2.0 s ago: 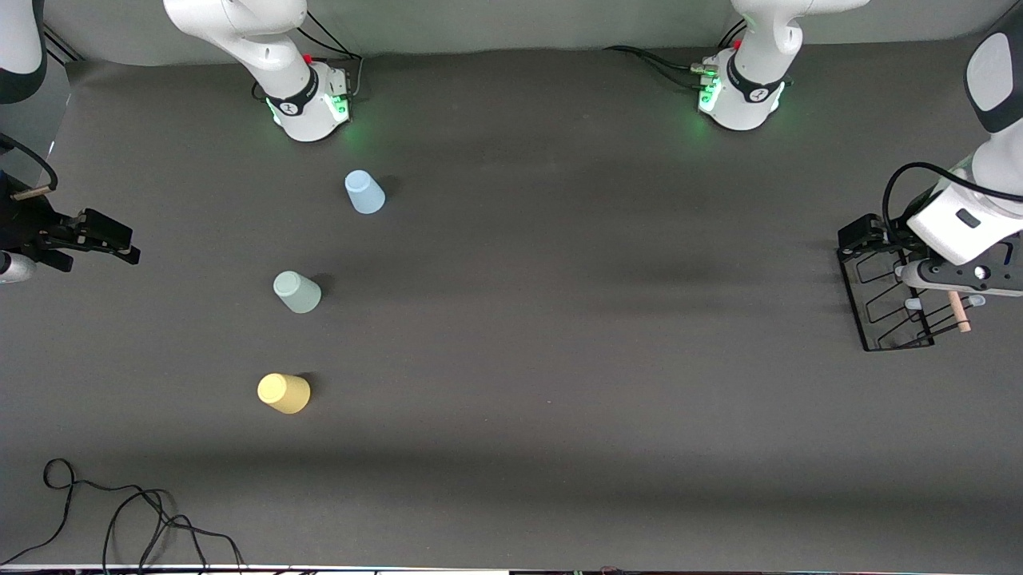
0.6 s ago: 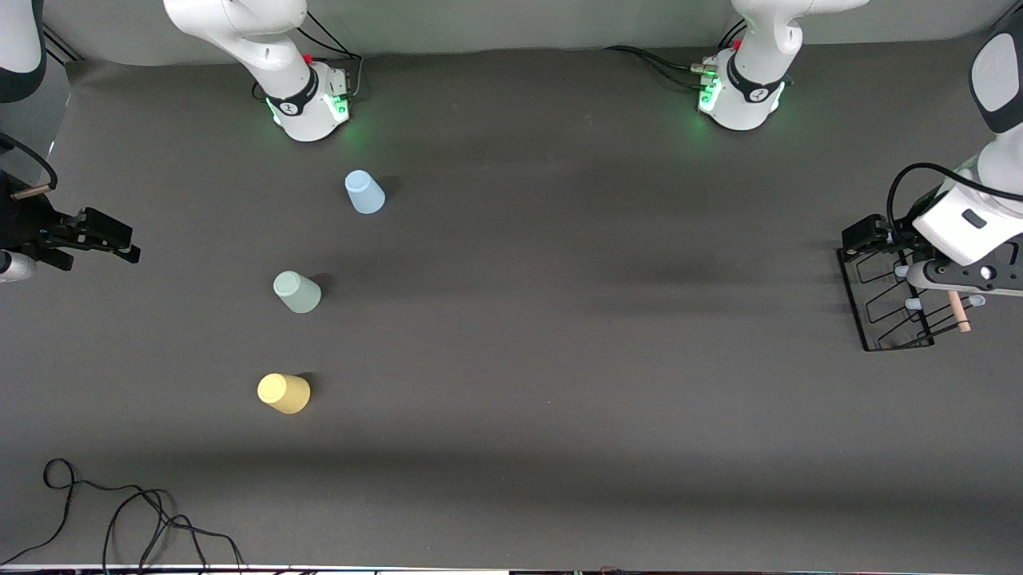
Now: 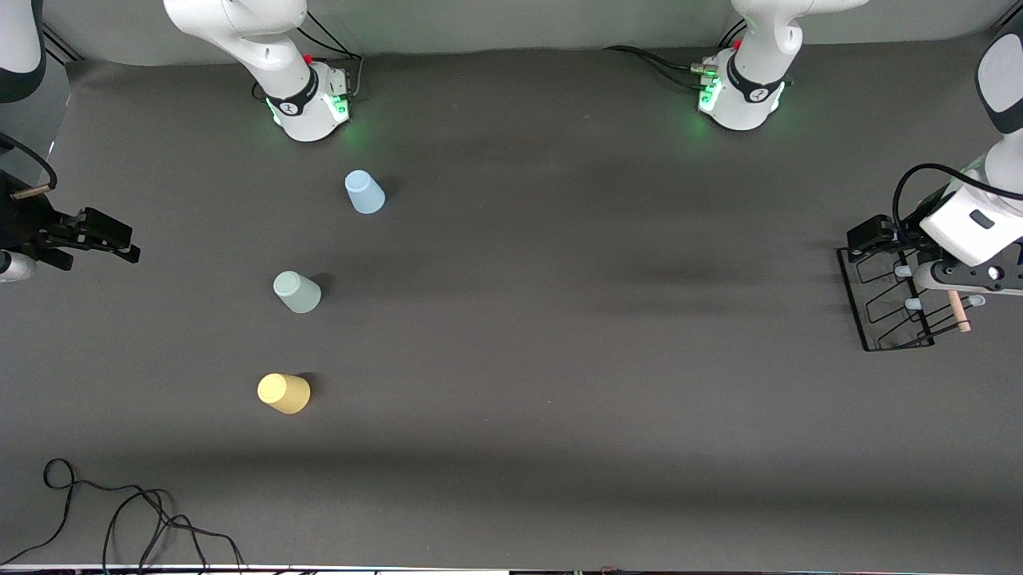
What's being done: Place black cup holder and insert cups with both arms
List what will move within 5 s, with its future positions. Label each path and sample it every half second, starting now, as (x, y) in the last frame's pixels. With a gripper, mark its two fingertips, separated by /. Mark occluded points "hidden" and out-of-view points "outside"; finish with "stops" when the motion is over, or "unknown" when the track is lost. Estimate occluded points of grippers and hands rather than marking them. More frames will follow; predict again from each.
black wire cup holder with wooden handle: (905, 284) (905, 284) (905, 284) (905, 284) (905, 284) (905, 284) (905, 284) (905, 284) (905, 284) (903, 281) (845, 291)
robot's left gripper: (853, 258)/(917, 262) (853, 258)/(917, 262) (853, 258)/(917, 262) (853, 258)/(917, 262) (874, 255)/(938, 259) (962, 249)/outside (938, 273)/(993, 277) (919, 274)/(966, 279) (928, 277)/(940, 278) (928, 275)/(936, 276) (875, 285)/(884, 285)

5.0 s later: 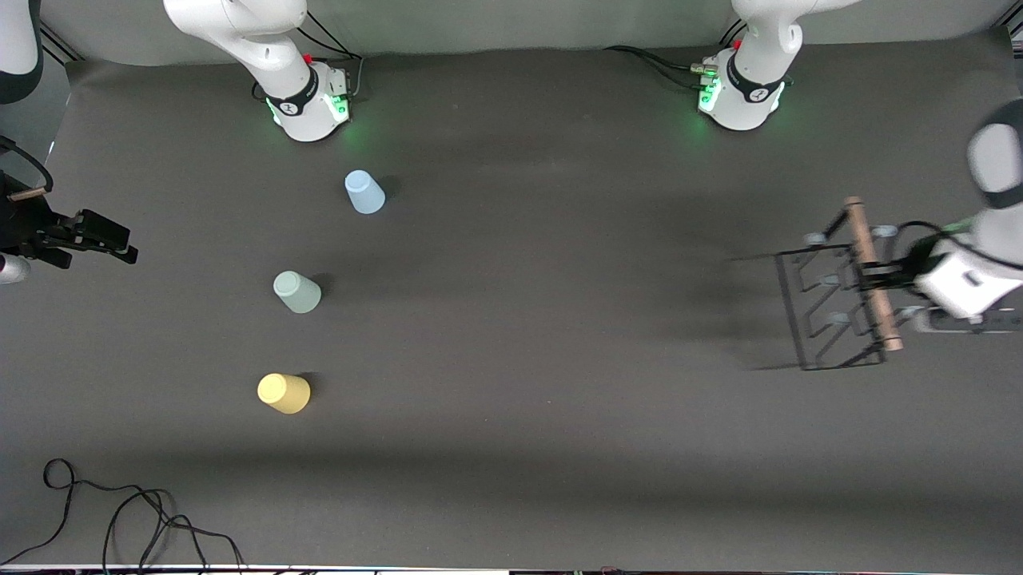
black wire cup holder with wooden handle: (839, 292) (682, 294) (560, 279) (502, 264) (474, 259) stops
pale green cup: (297, 291) (297, 291) (297, 291) (297, 291) (297, 291) (297, 291) (296, 289) (273, 278) (239, 247) (297, 205) (378, 186)
robot's left gripper: (862, 287)/(871, 287) (700, 284)/(710, 282) (557, 267)/(566, 265) (476, 250)/(484, 248) (457, 247)/(478, 245) (542, 254)/(597, 246) (712, 234)/(779, 233) (811, 248)/(875, 245) (809, 250)/(871, 249) (823, 250)/(889, 255) (828, 253)/(893, 259)
robot's right gripper: (72, 262)/(133, 258) (104, 252)/(163, 247) (154, 210)/(209, 205) (174, 216)/(226, 212) (227, 265)/(272, 264) (265, 289)/(306, 288) (276, 288)/(313, 288) (266, 277)/(295, 276) (205, 237)/(242, 236) (273, 194)/(309, 205) (381, 162)/(411, 181)

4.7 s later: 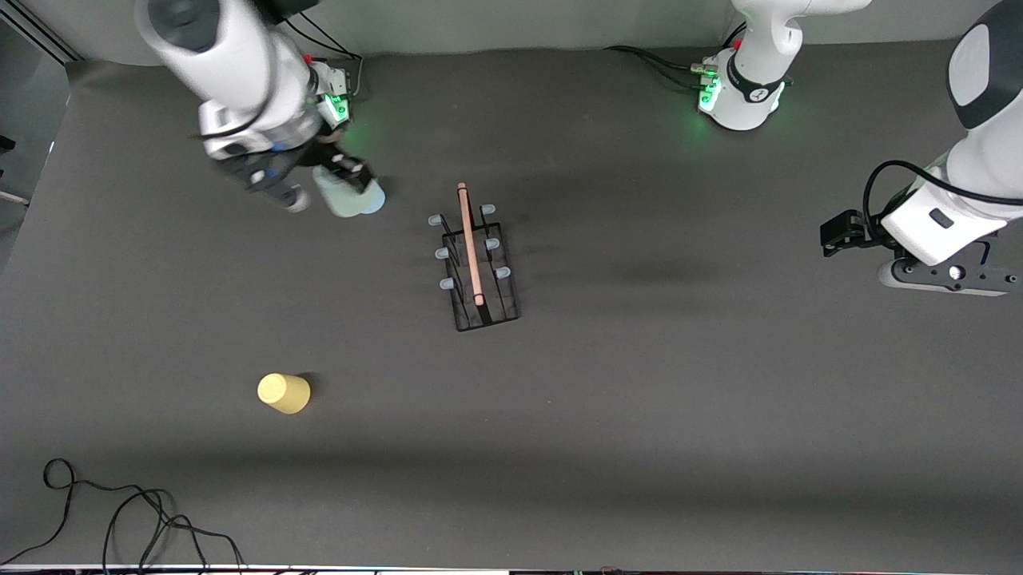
pale green cup: (344, 188) (400, 186) (429, 199) (434, 212) (439, 226) stops
robot's right gripper: (327, 172)/(360, 188) (389, 169)/(417, 188) (418, 185)/(443, 203) (425, 206)/(449, 223) (419, 210)/(451, 235) (388, 195)/(427, 224) (246, 294)/(298, 305) (194, 361)/(246, 361) (232, 392)/(279, 390) (252, 392)/(295, 389) (261, 394)/(291, 393)

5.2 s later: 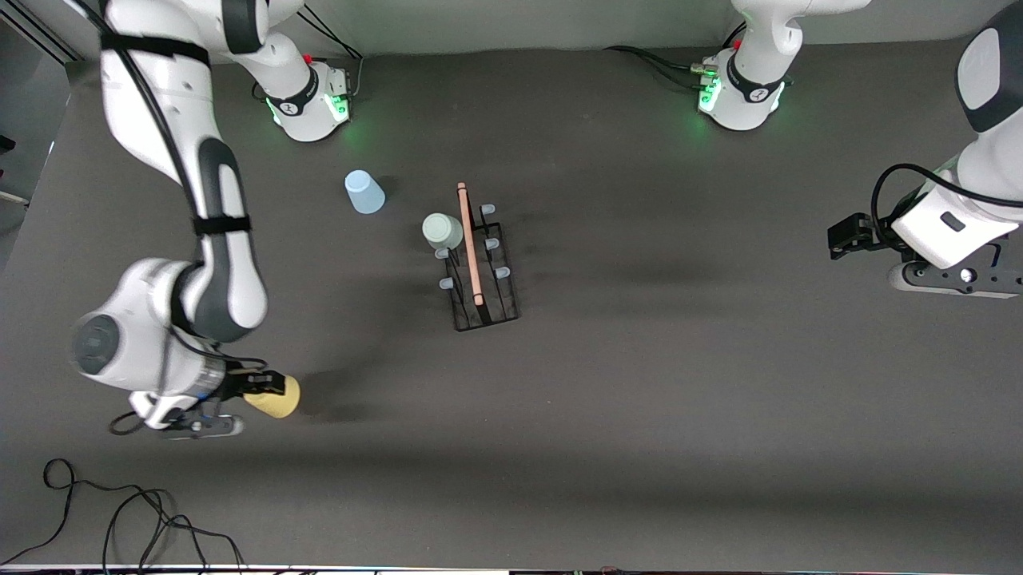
yellow cup: (272, 393) (206, 335) (311, 289) (410, 268) (431, 281) (444, 293) stops
robot's right gripper: (247, 392)/(278, 389) (177, 330)/(215, 329) (299, 275)/(334, 290) (403, 248)/(433, 269) (420, 269)/(447, 288) (430, 282)/(454, 300) (426, 282)/(458, 307) (399, 242)/(441, 272) (302, 209)/(358, 228) (175, 219)/(236, 223) (89, 227)/(151, 224)

